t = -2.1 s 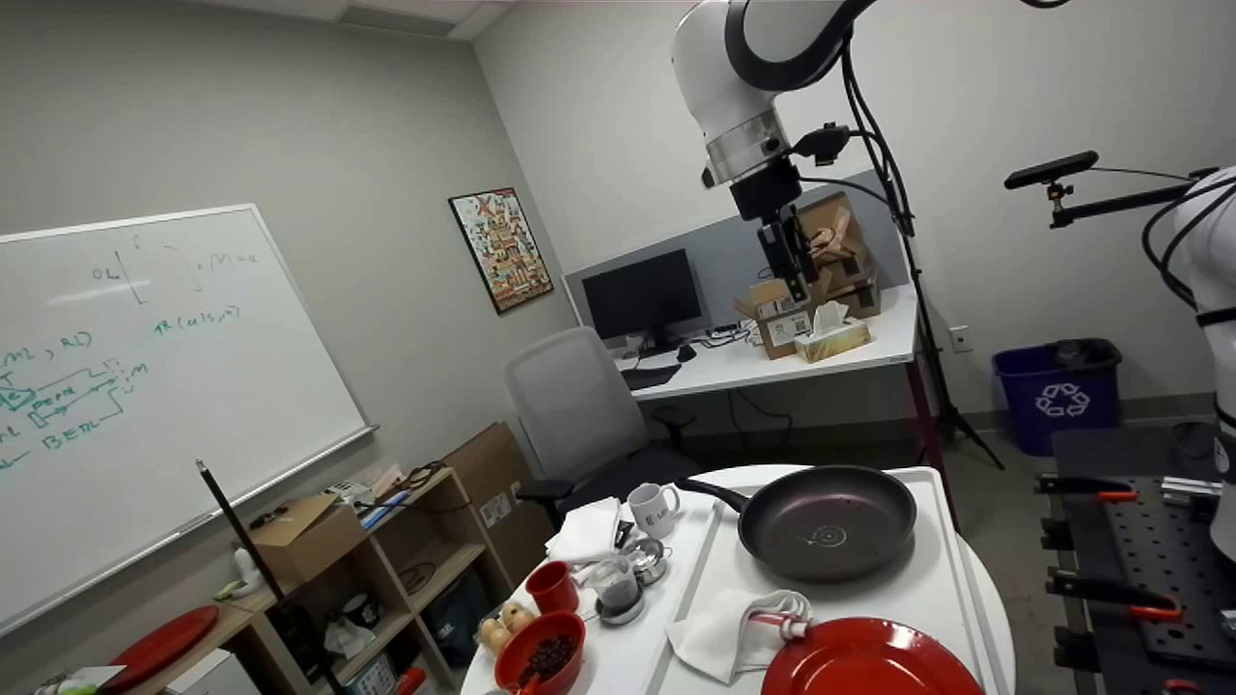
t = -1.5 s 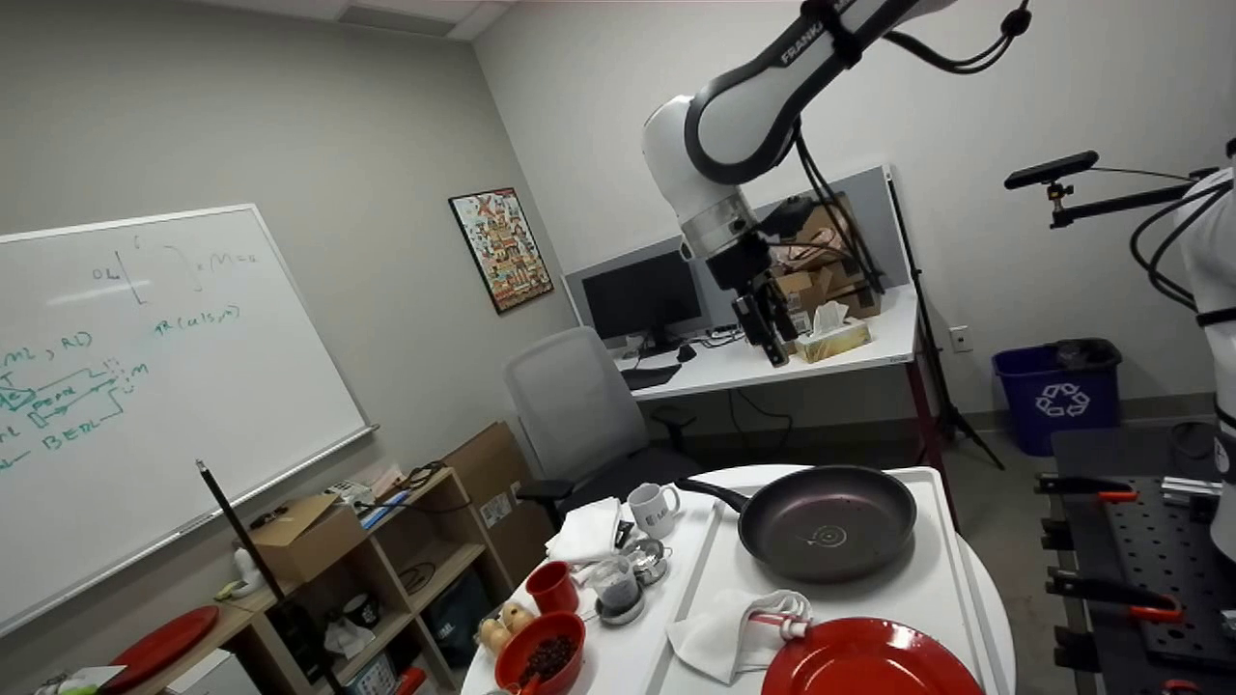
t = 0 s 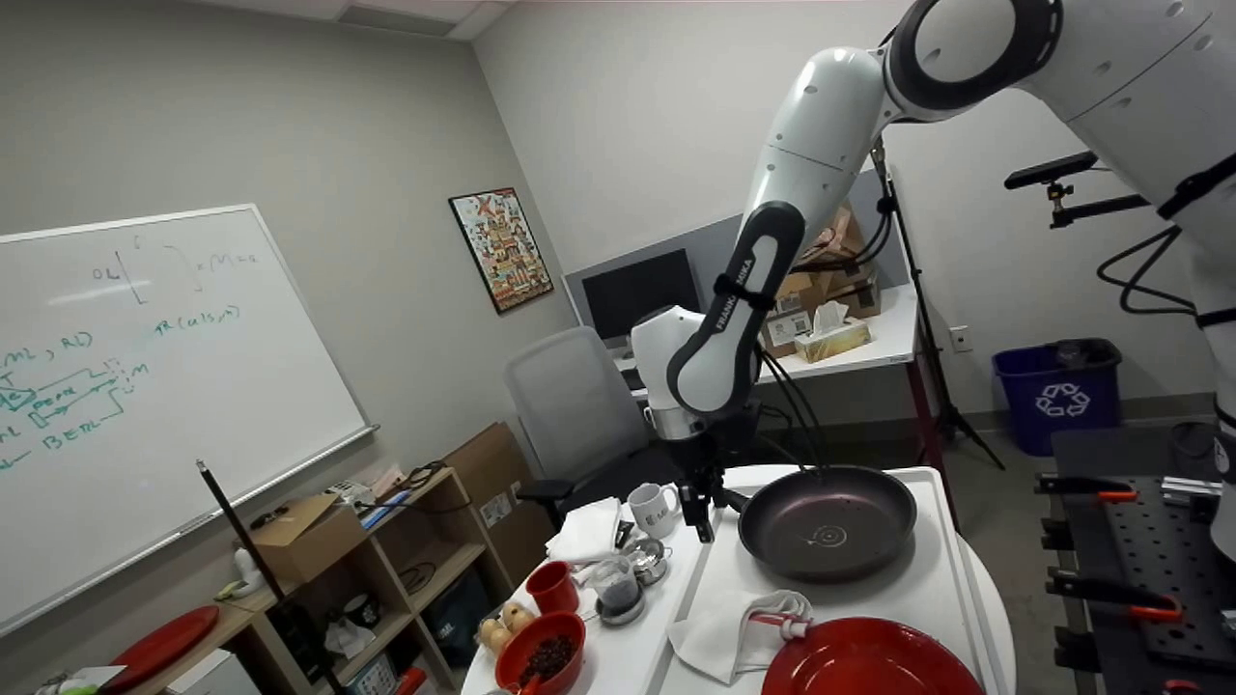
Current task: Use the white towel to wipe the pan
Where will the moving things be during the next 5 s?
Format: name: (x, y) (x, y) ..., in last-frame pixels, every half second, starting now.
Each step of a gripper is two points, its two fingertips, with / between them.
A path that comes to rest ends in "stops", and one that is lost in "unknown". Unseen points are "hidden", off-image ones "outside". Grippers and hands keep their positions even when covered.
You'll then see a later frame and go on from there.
white towel with red stripes: (734, 633) (734, 633) (734, 633) (734, 633) (734, 633) (734, 633) (733, 634) (730, 635) (679, 603) (664, 520) (705, 446)
gripper: (720, 507)/(707, 540) (727, 543)/(716, 579) (740, 571)/(735, 610) (756, 577)/(757, 618) (769, 574)/(771, 614) (772, 588)/(775, 630) (773, 607)/(776, 636) (767, 614)/(768, 620) (723, 587)/(723, 593) (686, 501)/(686, 506) (730, 428)/(729, 432)

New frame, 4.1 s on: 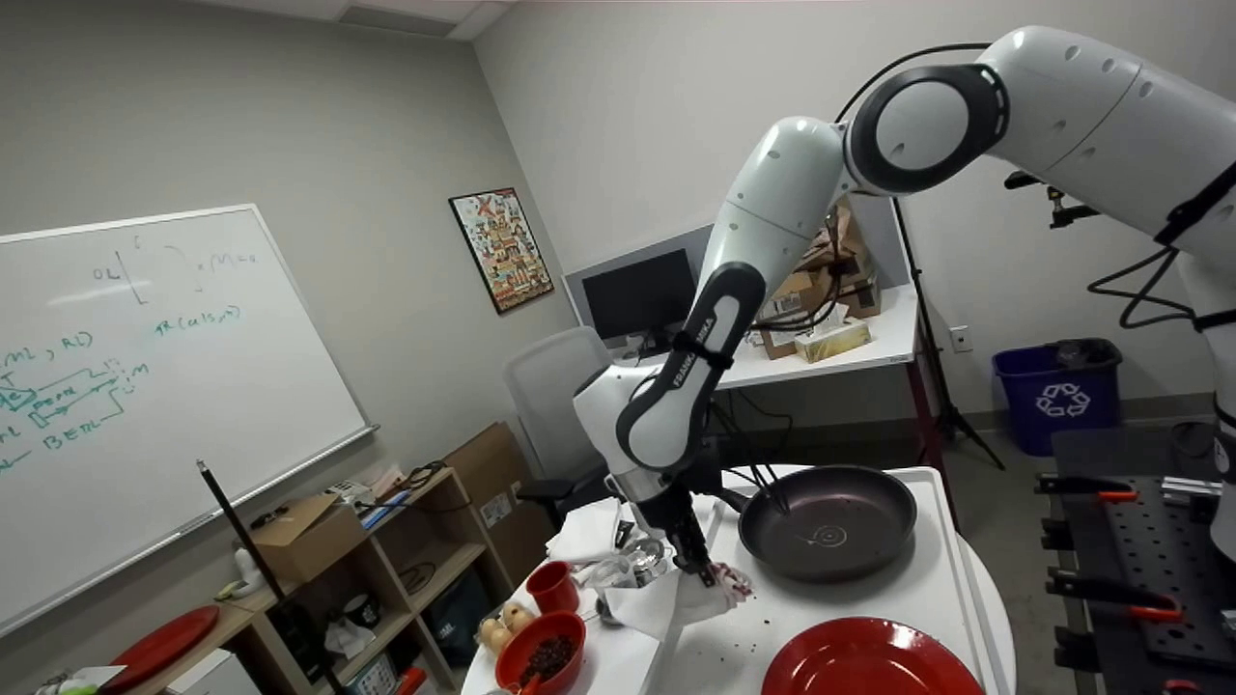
white towel with red stripes: (672, 598) (662, 508) (713, 437) (757, 428) (787, 428) (803, 448) (842, 488) (867, 500) (865, 499) (854, 499) (844, 503)
gripper: (714, 578)/(714, 584) (689, 489)/(688, 493) (739, 423)/(738, 427) (809, 412)/(807, 416) (815, 414)/(814, 418) (827, 433)/(826, 437) (873, 474)/(873, 478) (902, 483)/(902, 488) (897, 479)/(897, 483) (887, 481)/(886, 485) (882, 496)/(881, 501)

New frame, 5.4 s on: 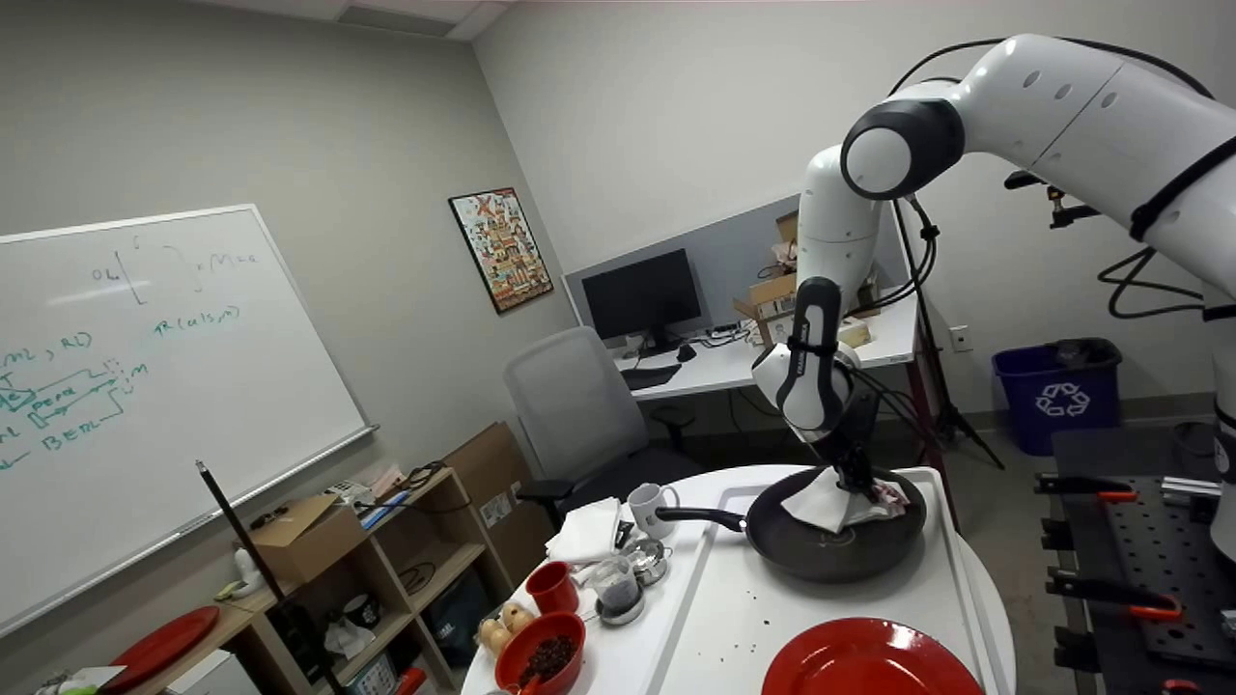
white towel with red stripes: (840, 502) (822, 510) (804, 517) (793, 528) (819, 541) (842, 542) (843, 529) (827, 506) (809, 500) (792, 509) (784, 516)
gripper: (878, 495)/(878, 500) (860, 492)/(859, 496) (829, 505)/(829, 510) (821, 526)/(823, 530) (852, 542)/(855, 545) (891, 537)/(895, 540) (884, 526)/(887, 529) (858, 491)/(859, 494) (847, 490)/(847, 494) (816, 500)/(816, 504) (808, 508)/(808, 511)

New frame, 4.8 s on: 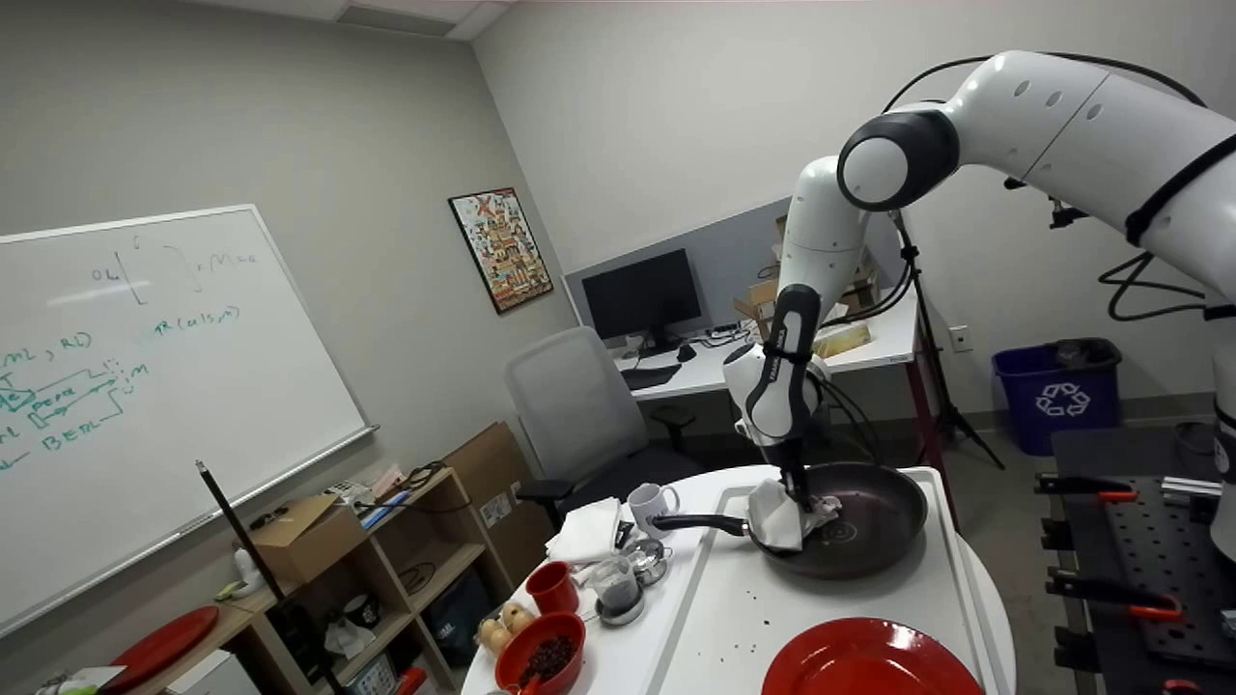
white towel with red stripes: (786, 515) (781, 517) (776, 527) (784, 540) (810, 553) (842, 556) (860, 545) (847, 523) (834, 500) (813, 517) (810, 538)
gripper: (810, 506)/(810, 510) (802, 511)/(801, 515) (790, 525)/(790, 528) (792, 544)/(794, 548) (826, 558)/(830, 561) (869, 559)/(874, 562) (889, 539)/(894, 542) (885, 500)/(888, 503) (869, 494)/(870, 497) (845, 513)/(847, 517) (835, 544)/(838, 548)

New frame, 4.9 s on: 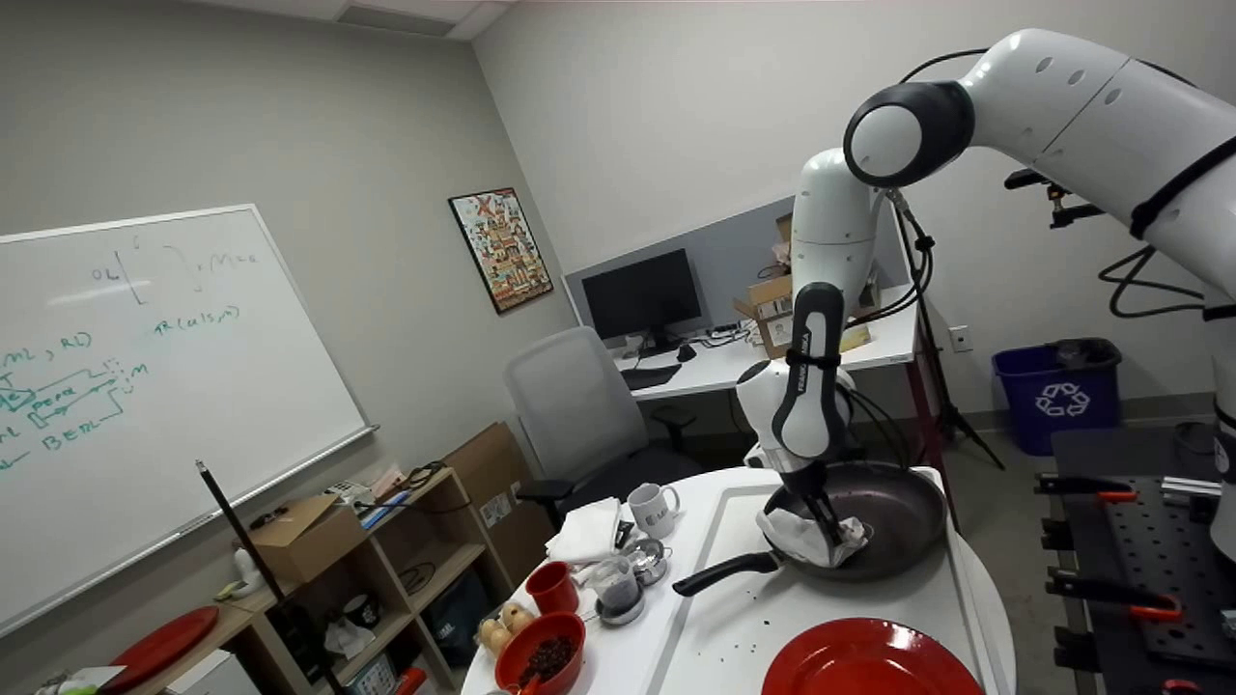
white towel with red stripes: (807, 537) (825, 548) (823, 533) (820, 518) (813, 502) (785, 491) (757, 479) (738, 503) (719, 528) (710, 549) (723, 580)
gripper: (834, 540)/(837, 544) (863, 566)/(868, 569) (897, 543)/(901, 543) (881, 514)/(886, 516) (839, 495)/(844, 498) (791, 483)/(795, 487) (790, 465)/(793, 469) (759, 482)/(760, 488) (742, 518)/(743, 524) (740, 518)/(741, 524) (753, 553)/(754, 559)

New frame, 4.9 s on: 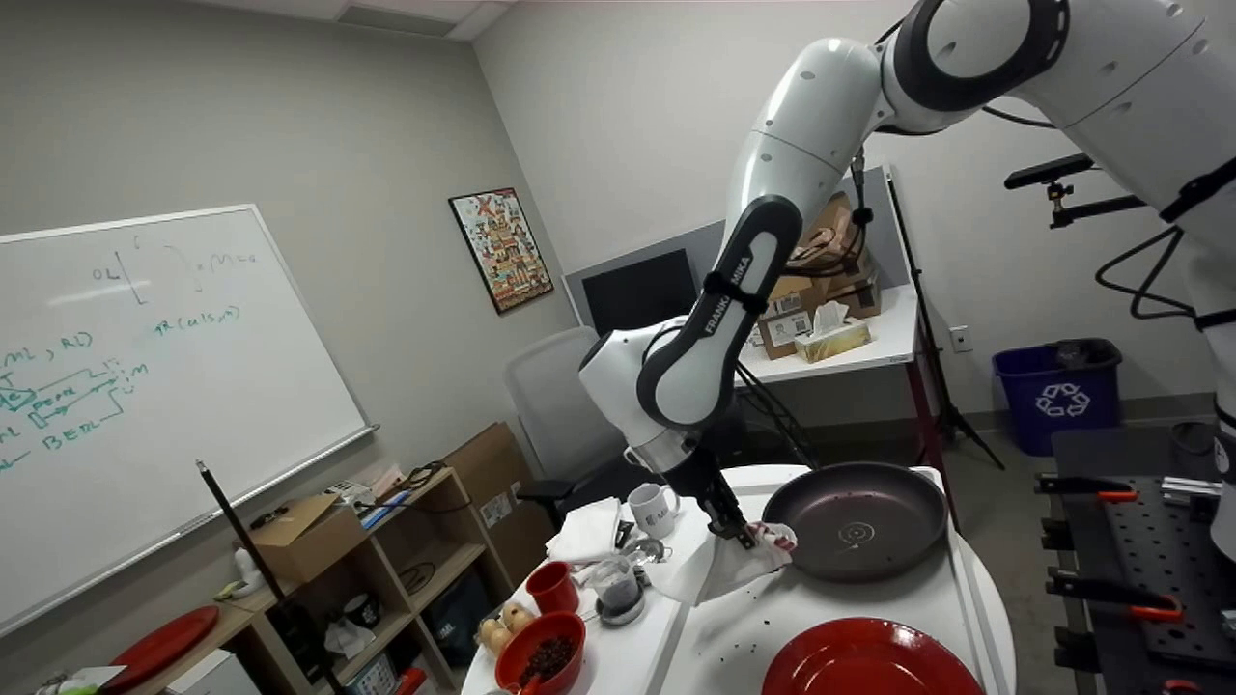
white towel with red stripes: (722, 564) (725, 626) (725, 658) (721, 666) (716, 674) (715, 686) stops
gripper: (749, 537)/(750, 543) (755, 600)/(757, 606) (749, 636)/(752, 643) (738, 636)/(741, 642) (733, 653)/(736, 659) (724, 684)/(727, 690) outside outside (672, 693)/outside (637, 680)/outside (655, 624)/(662, 679)

